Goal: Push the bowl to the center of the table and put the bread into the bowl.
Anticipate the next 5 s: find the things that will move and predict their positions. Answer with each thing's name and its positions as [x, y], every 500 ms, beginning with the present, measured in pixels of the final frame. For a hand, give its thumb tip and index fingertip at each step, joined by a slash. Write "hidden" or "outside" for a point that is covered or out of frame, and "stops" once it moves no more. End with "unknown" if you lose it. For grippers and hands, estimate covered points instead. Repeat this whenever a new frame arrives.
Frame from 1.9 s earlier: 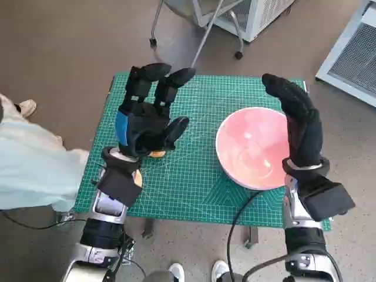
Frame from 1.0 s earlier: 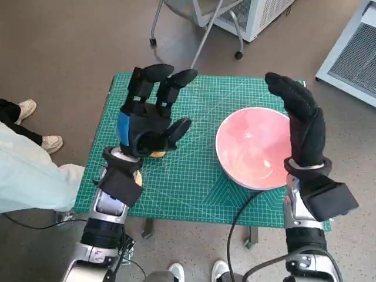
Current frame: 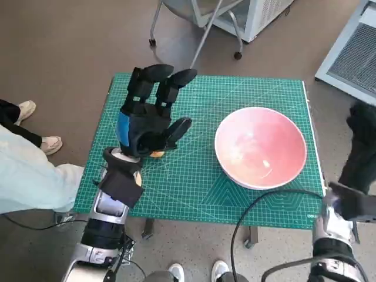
pink bowl: [261, 149] [261, 149] [261, 149] [255, 144] [243, 139] [225, 136] [213, 136] stops
left robot hand: [191, 120]/[196, 72] [186, 121]/[190, 72] [181, 121]/[184, 73] [171, 124]/[172, 75] [163, 125]/[161, 78] [158, 126]/[155, 79] [153, 126]/[150, 80] [142, 127]/[141, 81] [131, 127]/[131, 82] [125, 131]/[132, 85] [130, 150]/[155, 113]
right robot hand: [375, 125]/[358, 105] [366, 125]/[345, 108] [356, 125]/[331, 112] [340, 123]/[316, 112] [323, 115]/[298, 106] [305, 104]/[279, 97] [294, 96]/[268, 88] [308, 83]/[273, 68] [322, 71]/[278, 48] [322, 84]/[270, 55] [324, 100]/[270, 61]

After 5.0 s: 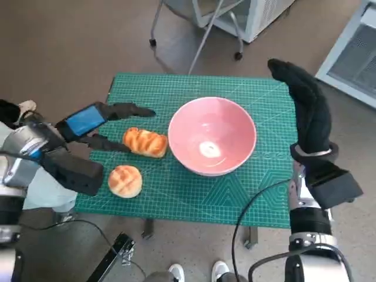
oblong ridged bread: [146, 142] [146, 142] [146, 142] [146, 142] [147, 144] [149, 144] [146, 134] [134, 107] [122, 80] [165, 85] [201, 92]
left robot hand: [130, 150]/[155, 113] [132, 147]/[157, 112] [135, 147]/[156, 115] [136, 150]/[153, 117] [138, 155]/[157, 130] [144, 154]/[161, 133] [143, 144]/[159, 123] [133, 120]/[146, 95] [123, 96]/[134, 66] [160, 100]/[178, 71] [191, 106]/[216, 79]
right robot hand: [324, 100]/[270, 61] [324, 101]/[268, 61] [323, 102]/[267, 63] [324, 104]/[269, 66] [325, 107]/[271, 69] [325, 109]/[272, 71] [325, 110]/[273, 73] [327, 110]/[274, 74] stops

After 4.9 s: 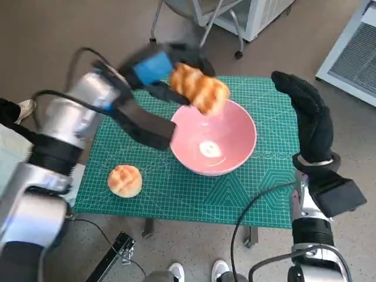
oblong ridged bread: [199, 89] [209, 107] [211, 120] [207, 133] [207, 147] stops
round bread bun: [126, 181] [126, 181] [126, 181] [126, 181] [126, 181] [126, 181] [126, 181] [126, 181] [126, 181] [126, 179] [127, 169]
left robot hand: [189, 103]/[214, 75] [199, 119]/[223, 95] [203, 126]/[231, 104] [198, 122]/[231, 96] [171, 129]/[209, 98] [130, 153]/[167, 122] [114, 176]/[150, 144] [114, 186]/[149, 156] [115, 193]/[147, 168] [118, 191]/[147, 169] [120, 182]/[147, 160]
right robot hand: [327, 108]/[273, 73] [335, 111]/[282, 74] [343, 114]/[289, 74] [344, 115]/[290, 74] [339, 115]/[286, 76] [334, 113]/[280, 75] [329, 108]/[273, 73] [327, 104]/[270, 72] [329, 104]/[272, 71] [332, 104]/[274, 71] [334, 105]/[275, 71]

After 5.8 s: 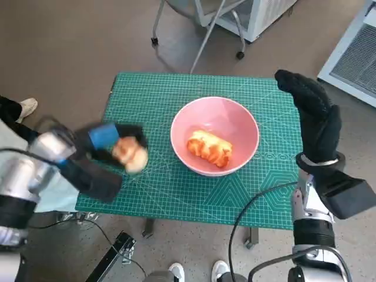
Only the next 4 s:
round bread bun: [130, 154] [163, 123] [200, 104] [213, 104] [214, 118] [219, 127] stops
left robot hand: [123, 166]/[146, 146] [156, 138]/[181, 116] [193, 121]/[221, 99] [206, 121]/[237, 97] [207, 116]/[241, 87] [209, 112]/[243, 78] [211, 103]/[239, 52] [187, 102]/[199, 45] [184, 113]/[194, 57]
right robot hand: [337, 106]/[277, 72] [337, 105]/[278, 71] [336, 104]/[277, 71] [340, 108]/[280, 73] [342, 110]/[283, 73] [342, 110]/[284, 72] [345, 109]/[286, 68] [349, 102]/[289, 59] [345, 98]/[286, 53]

